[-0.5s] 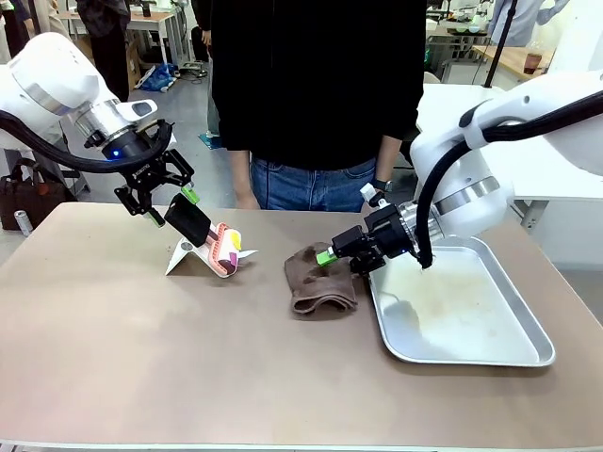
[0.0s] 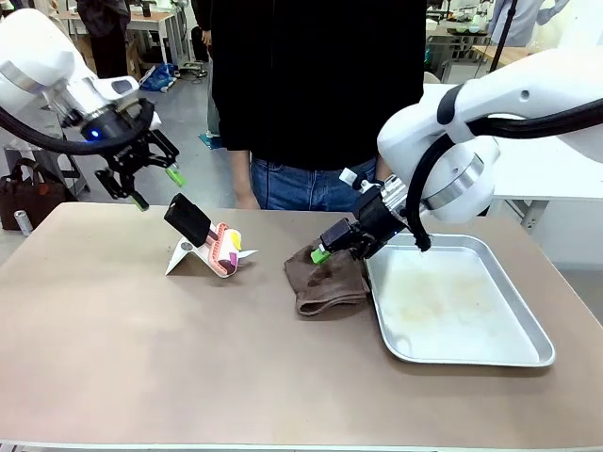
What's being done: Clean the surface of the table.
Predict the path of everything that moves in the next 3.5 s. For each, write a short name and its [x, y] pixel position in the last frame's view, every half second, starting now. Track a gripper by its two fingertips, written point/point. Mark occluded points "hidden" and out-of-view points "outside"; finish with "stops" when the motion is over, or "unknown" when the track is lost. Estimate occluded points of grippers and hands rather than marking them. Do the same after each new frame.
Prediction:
robot's left gripper: [183, 188]/[150, 211] [122, 161]/[89, 187] [107, 172]/[78, 200] [33, 188]/[22, 224] outside outside stops
robot's right gripper: [339, 267]/[314, 260] [355, 229]/[325, 226] [416, 215]/[385, 200] [496, 231]/[493, 190] [563, 238]/[592, 180] stops

